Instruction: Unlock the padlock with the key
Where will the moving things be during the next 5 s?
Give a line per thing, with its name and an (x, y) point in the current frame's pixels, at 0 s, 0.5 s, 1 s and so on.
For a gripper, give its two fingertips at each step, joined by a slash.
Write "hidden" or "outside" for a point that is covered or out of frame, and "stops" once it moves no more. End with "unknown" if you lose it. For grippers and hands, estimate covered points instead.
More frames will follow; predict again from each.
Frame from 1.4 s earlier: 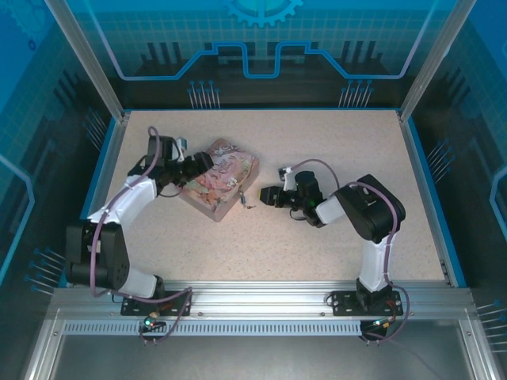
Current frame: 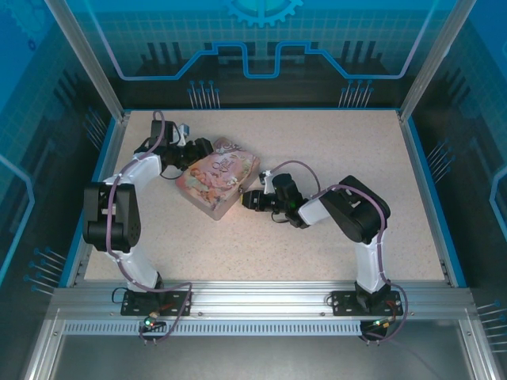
small blue padlock: (242, 197) (242, 197) (241, 196) (242, 194) (245, 192) (248, 190) (249, 190) (249, 190) (250, 185) (253, 173) (258, 169)
small keys on ring: hidden (244, 206) (244, 205) (244, 205) (245, 204) (247, 202) (247, 201) (247, 201) (248, 196) (251, 183) (253, 180)
robot's left gripper: (198, 160)/(212, 151) (198, 160)/(212, 151) (198, 160)/(212, 151) (198, 159)/(212, 151) (200, 161)/(215, 154) (203, 163)/(221, 160) (229, 162)/(245, 161) (233, 180)/(249, 179) stops
robot's right gripper: (241, 199)/(247, 199) (242, 199)/(246, 199) (241, 199)/(244, 199) (244, 198)/(245, 198) (247, 196)/(247, 196) (251, 194)/(251, 194) (251, 194)/(251, 194) (252, 193)/(252, 193) (252, 190)/(252, 190) (253, 184)/(253, 184) (262, 171)/(262, 171)

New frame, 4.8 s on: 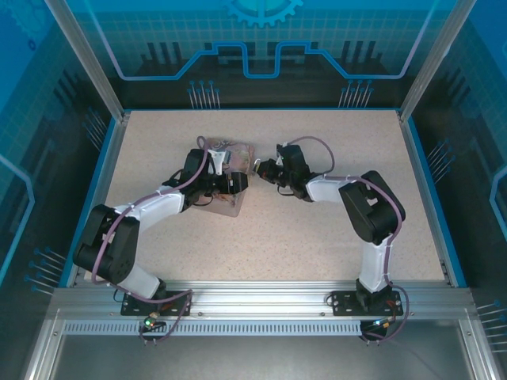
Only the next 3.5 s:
small blue padlock: (256, 165) (268, 184) (273, 211) (274, 222) (276, 221) stops
small keys on ring: (253, 176) (266, 196) (273, 222) (272, 233) stops
robot's left gripper: (232, 182)/(247, 182) (229, 179)/(249, 178) (213, 169)/(233, 169) (205, 181)/(225, 179) (184, 179)/(206, 173) (144, 198)/(170, 186) (154, 191)/(180, 186) (164, 178)/(189, 177)
robot's right gripper: (258, 169)/(258, 169) (275, 178)/(275, 178) (278, 223)/(278, 223) (276, 219)/(277, 219) (290, 203)/(301, 204) (337, 189)/(365, 192) (333, 183)/(360, 182) (327, 176)/(353, 172)

